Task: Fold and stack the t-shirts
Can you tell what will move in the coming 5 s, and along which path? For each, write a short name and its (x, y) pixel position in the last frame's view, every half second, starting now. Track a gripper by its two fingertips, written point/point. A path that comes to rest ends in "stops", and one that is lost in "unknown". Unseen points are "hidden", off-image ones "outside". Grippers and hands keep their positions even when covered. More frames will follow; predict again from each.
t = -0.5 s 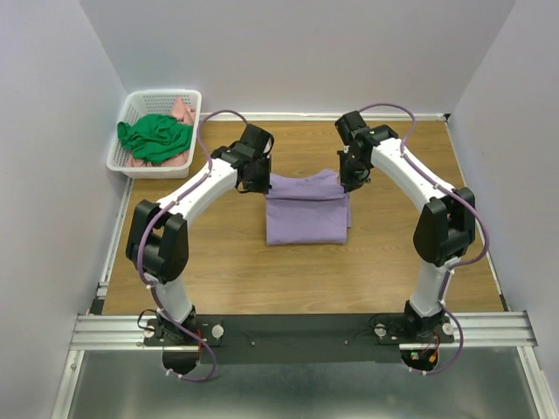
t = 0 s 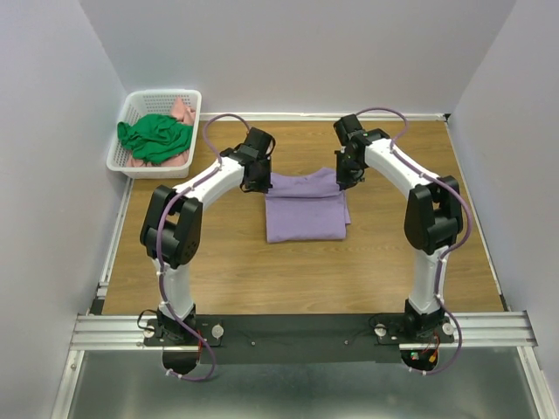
robot's left gripper: (265, 190)/(265, 190) (248, 182)/(267, 181) (269, 207)/(278, 207) (272, 179)/(277, 178) (263, 170)/(274, 167) (279, 180)/(284, 179) (272, 176)/(283, 174) (279, 212)/(283, 212) (270, 228)/(271, 228) (231, 206)/(251, 203) (210, 210)/(231, 207)
robot's right gripper: (343, 189)/(343, 189) (341, 186)/(354, 187) (325, 186)/(331, 186) (324, 173)/(329, 173) (323, 167)/(329, 169) (324, 180)/(327, 183) (334, 177)/(336, 180) (322, 218)/(322, 218) (332, 228)/(332, 228) (341, 195)/(356, 201) (336, 204)/(354, 210)

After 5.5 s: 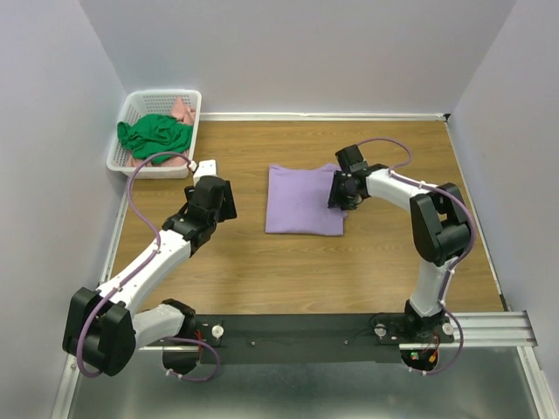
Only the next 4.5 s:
folded purple t-shirt: (306, 200) (357, 183) (411, 154) (427, 150) (428, 150) (428, 150) (427, 144) stops
robot's left gripper: (208, 207)/(229, 204) (206, 205)/(227, 202) (204, 204)/(226, 201) (207, 209)/(229, 205) (212, 209)/(233, 204) (209, 211)/(230, 205) (210, 213)/(231, 207) (209, 213)/(232, 207) (176, 196)/(201, 186) (114, 211)/(144, 195)
robot's right gripper: (330, 206)/(339, 208) (382, 182)/(382, 182) (446, 142)/(446, 142) (450, 154)/(464, 158) (434, 157)/(446, 174) (433, 167)/(434, 184) (429, 159)/(428, 163) (426, 152)/(425, 174) (456, 147)/(472, 172) (483, 167)/(518, 186)

